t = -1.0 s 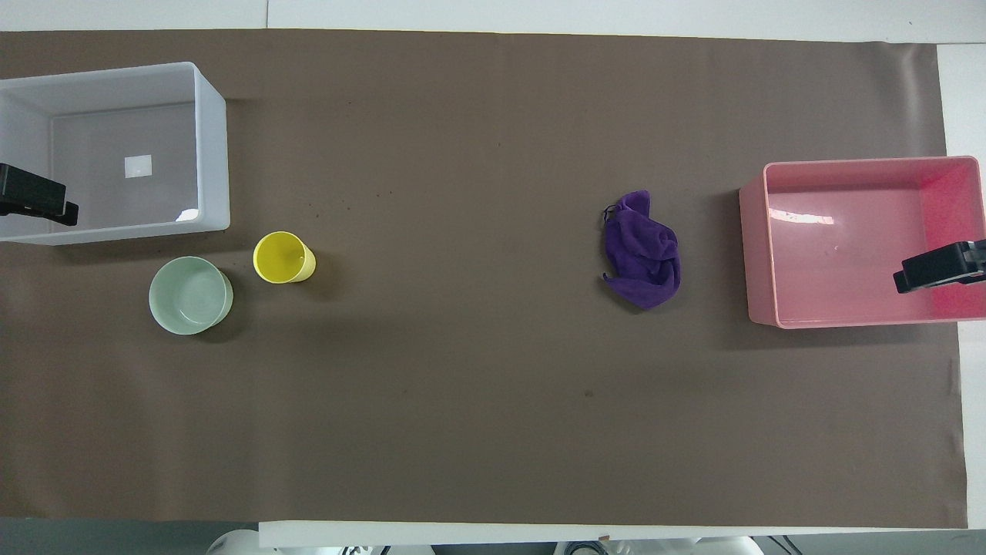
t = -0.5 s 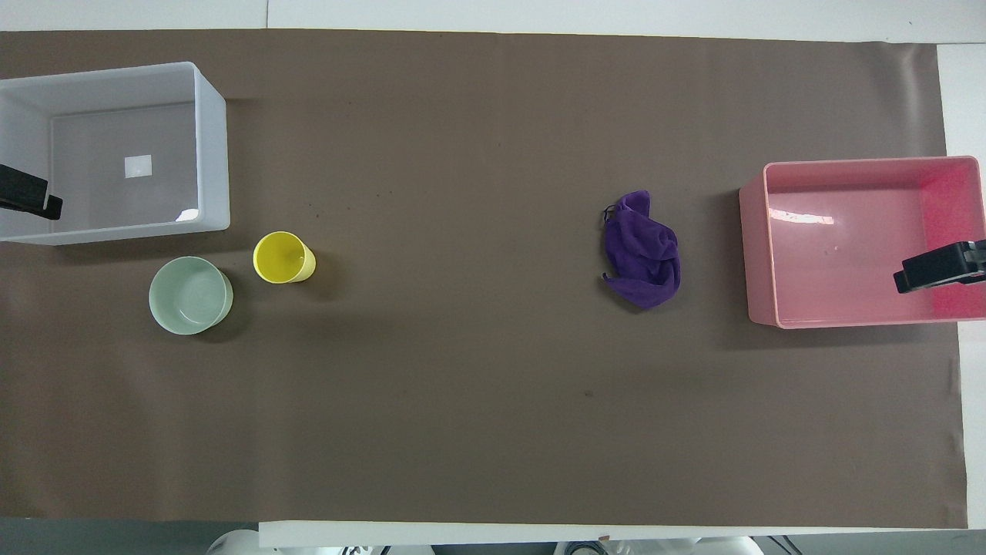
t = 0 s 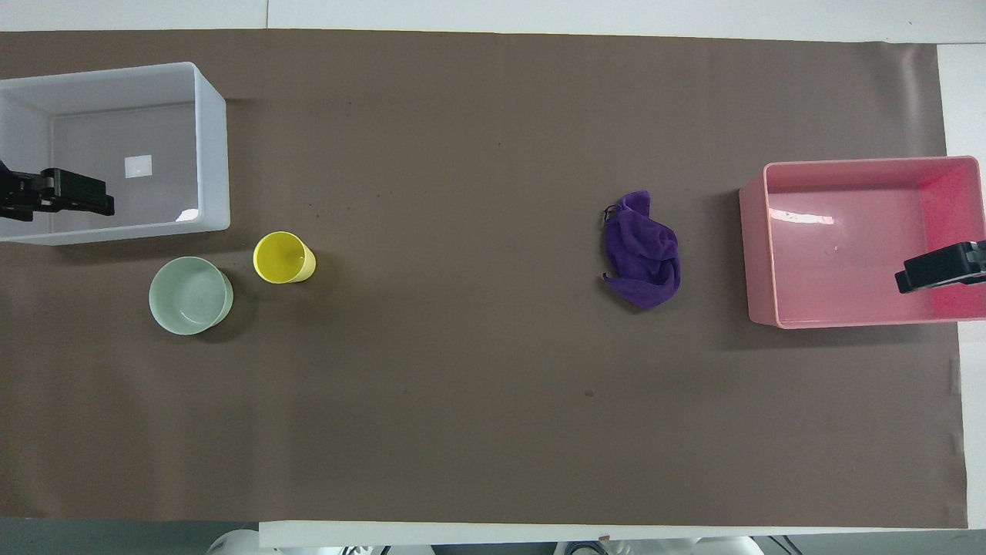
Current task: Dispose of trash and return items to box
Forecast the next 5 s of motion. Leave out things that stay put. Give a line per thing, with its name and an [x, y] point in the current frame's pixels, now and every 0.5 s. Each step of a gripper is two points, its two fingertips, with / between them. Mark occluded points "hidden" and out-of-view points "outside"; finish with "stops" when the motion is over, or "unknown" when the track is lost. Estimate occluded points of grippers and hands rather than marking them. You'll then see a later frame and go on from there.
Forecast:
pale green bowl: [191, 294] [191, 294] [191, 294] [182, 289] [164, 276] [131, 211] [130, 153] [148, 162] stops
purple cloth: [641, 251] [641, 251] [641, 251] [641, 251] [642, 251] [671, 237] [761, 215] [863, 226] [821, 254] [805, 257] [801, 257]
robot's left gripper: [98, 206]/[20, 213] [161, 275]/[97, 283] [171, 284]/[112, 294] [167, 284]/[136, 289] [137, 281]/[135, 282] [60, 229]/[58, 229] [76, 161]/[74, 161] [103, 149]/[72, 158] [173, 197]/[104, 206] [277, 252]/[218, 261] [264, 263]/[246, 267]
robot's right gripper: [984, 273]/[903, 282] [925, 237]/[849, 250] [750, 199]/[689, 207] [674, 218]/[622, 225] [657, 245]/[625, 249] [655, 231]/[649, 232] [747, 202]/[740, 202] [858, 212]/[851, 213] [819, 244]/[812, 244] [840, 233]/[799, 238] [882, 215]/[818, 222]

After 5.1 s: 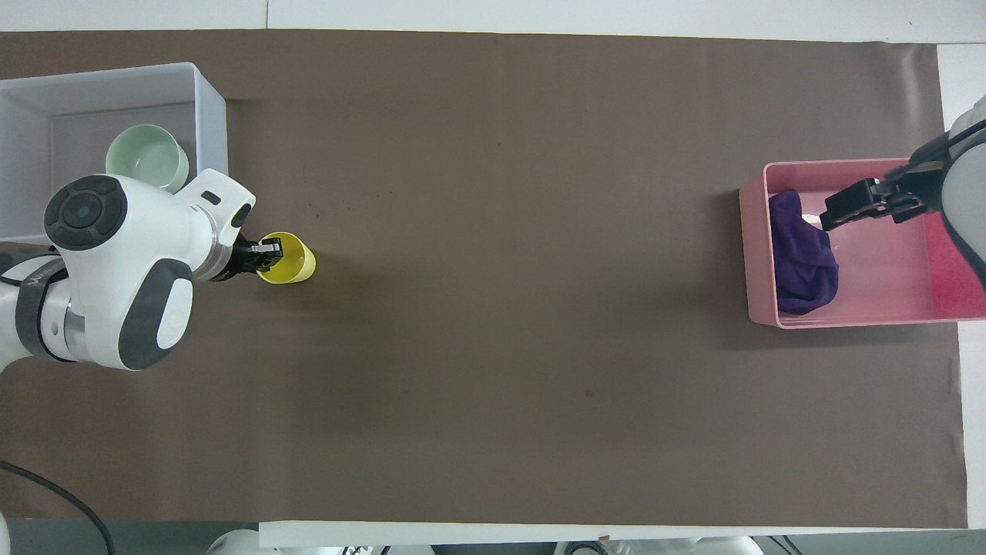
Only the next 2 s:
yellow cup: [283, 257] [203, 165] [125, 142] [140, 153] [136, 151]
robot's left gripper: [260, 261]/[250, 263] [181, 183]/[179, 183] [82, 153]/[81, 153] [109, 156]/[92, 164] [104, 147]/[33, 167]
robot's right gripper: [894, 217]/[828, 224] [950, 237]/[875, 246] [976, 264]/[898, 274] outside/[915, 268] outside/[914, 267]

